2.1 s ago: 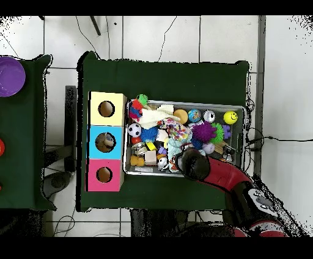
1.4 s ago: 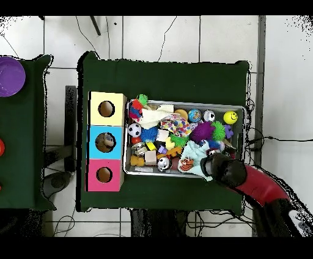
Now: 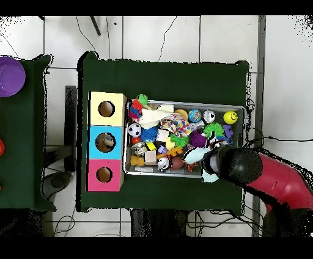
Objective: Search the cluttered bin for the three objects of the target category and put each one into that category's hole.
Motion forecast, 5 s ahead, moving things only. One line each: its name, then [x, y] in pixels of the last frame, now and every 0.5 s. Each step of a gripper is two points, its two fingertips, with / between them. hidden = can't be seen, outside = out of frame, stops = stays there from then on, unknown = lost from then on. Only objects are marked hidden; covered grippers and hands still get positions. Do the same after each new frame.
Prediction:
light blue cloth: [205, 157] [192, 144] [187, 139] [182, 135] [184, 133] [196, 135] stops
gripper: [215, 151]/[215, 151] [208, 147]/[208, 147] [197, 141]/[197, 141] [184, 138]/[185, 140] [183, 135]/[185, 145] [207, 143]/[208, 154] [217, 155]/[218, 164] [216, 163]/[218, 172] [226, 163]/[227, 172] stops

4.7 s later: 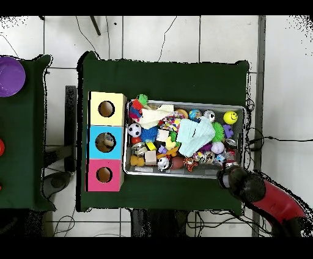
crushed metal can: [208, 158] [208, 158] [208, 158] [208, 158] [206, 158] [204, 160] [202, 161] stops
crushed clear plastic bottle: [223, 158] [222, 158] [223, 158] [221, 158] [220, 159] [217, 160] [215, 160] [214, 161] hidden [217, 163] [214, 164]
gripper: [226, 163]/[228, 172] [227, 161]/[229, 170] [233, 154]/[234, 163] [229, 152]/[230, 161] [218, 154]/[220, 162] [210, 155]/[212, 163] [210, 156]/[213, 165] [213, 160]/[215, 163] [216, 160]/[216, 160] [231, 157]/[231, 157] [247, 161]/[247, 161]

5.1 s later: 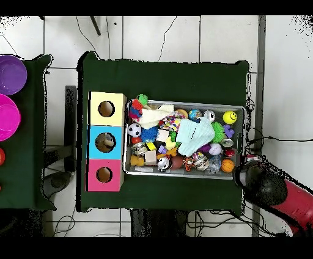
gripper: [248, 161]/[248, 161] [246, 156]/[248, 163] [240, 155]/[242, 165] [234, 155]/[235, 164] [224, 155]/[225, 163] [218, 161]/[220, 170] [222, 162]/[227, 170] [227, 159]/[232, 166] [227, 157]/[232, 164] [225, 154]/[230, 162] [220, 155]/[225, 163]

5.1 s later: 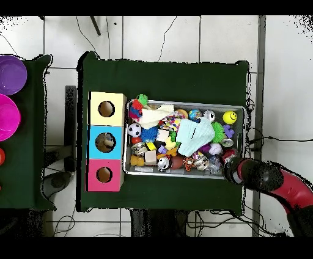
toy tiger: [188, 164] [187, 163] [185, 160] [183, 159] [183, 158] [183, 159] stops
crushed metal can: [202, 162] [199, 161] [195, 159] [192, 157] [192, 158] [191, 162] [191, 164] [193, 165] stops
crushed clear plastic bottle: [214, 165] [209, 167] [202, 166] [200, 164] [200, 160] [202, 161] [204, 162] [208, 162] stops
gripper: [218, 157]/[222, 164] [212, 161]/[216, 168] [203, 161]/[208, 168] [204, 151]/[208, 157] [202, 145]/[207, 151] [203, 146]/[207, 151] [203, 160]/[203, 160] [213, 170]/[213, 170] [239, 153]/[242, 157] [238, 138]/[243, 147] [221, 139]/[225, 148]

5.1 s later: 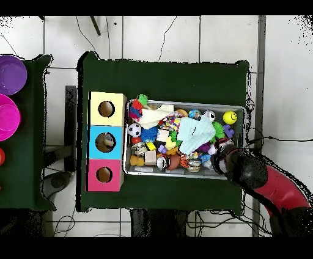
gripper: [219, 140]/[223, 148] [216, 142]/[219, 151] [214, 148]/[216, 157] [209, 155]/[212, 164] [212, 157]/[214, 166] [211, 160]/[213, 169] [207, 167]/[208, 176] [207, 167]/[209, 176] [208, 167]/[209, 176] [215, 164]/[216, 173] [219, 164]/[221, 174]

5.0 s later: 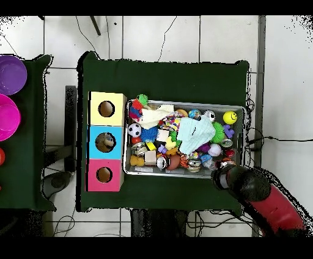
gripper: [220, 164]/[222, 174] [222, 164]/[224, 173] [221, 159]/[223, 168] [216, 157]/[218, 166] [214, 157]/[215, 166] [212, 155]/[213, 164] [209, 156]/[211, 165] [206, 158]/[208, 167] [204, 161]/[205, 170] [205, 159]/[208, 167] [206, 158]/[208, 167]

